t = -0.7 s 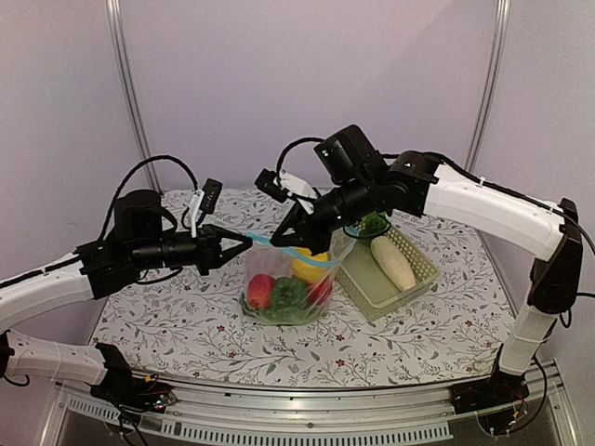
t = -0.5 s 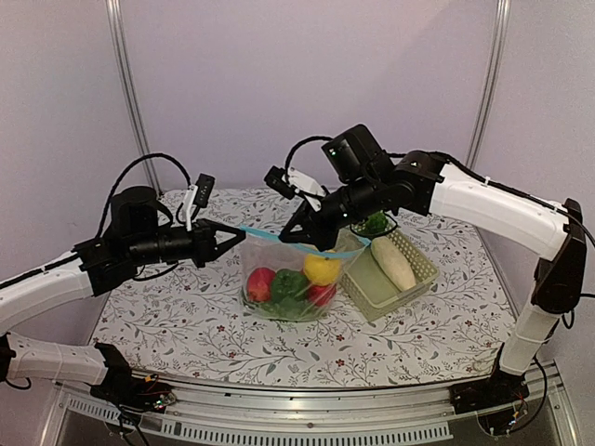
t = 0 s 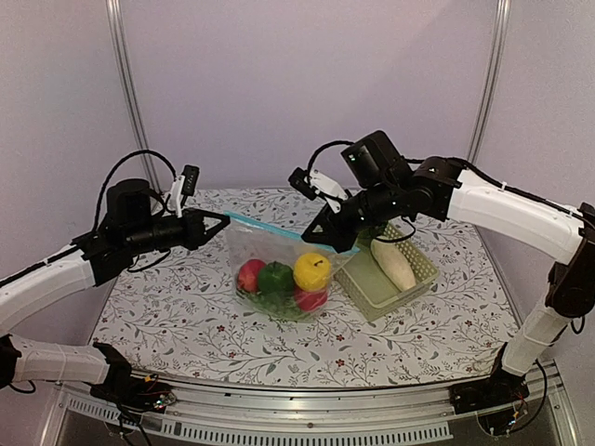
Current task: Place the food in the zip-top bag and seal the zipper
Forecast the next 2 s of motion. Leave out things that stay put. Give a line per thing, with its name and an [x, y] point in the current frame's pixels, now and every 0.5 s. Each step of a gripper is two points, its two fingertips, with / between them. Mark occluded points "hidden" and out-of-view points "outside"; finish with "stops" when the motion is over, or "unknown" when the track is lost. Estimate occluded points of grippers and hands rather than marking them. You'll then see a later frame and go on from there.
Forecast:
clear zip-top bag with blue zipper: [284, 267] [275, 261] [269, 264] [264, 270] [256, 291]
yellow apple: [312, 271] [301, 264] [291, 268] [287, 276] [275, 299]
green bell pepper: [275, 280] [267, 270] [263, 273] [260, 276] [249, 293]
red fruit: [252, 276] [248, 267] [248, 266] [247, 266] [240, 277]
red bell pepper: [311, 296] [303, 289] [299, 290] [298, 294] [292, 294]
robot's left gripper: [226, 218]/[226, 218] [217, 212]/[217, 212] [215, 211]/[219, 210] [168, 190]/[192, 183] [129, 237]/[156, 226]
robot's right gripper: [307, 236]/[308, 236] [328, 237]/[328, 237] [332, 243]/[343, 233] [369, 205]/[401, 203] [436, 223]/[464, 234]

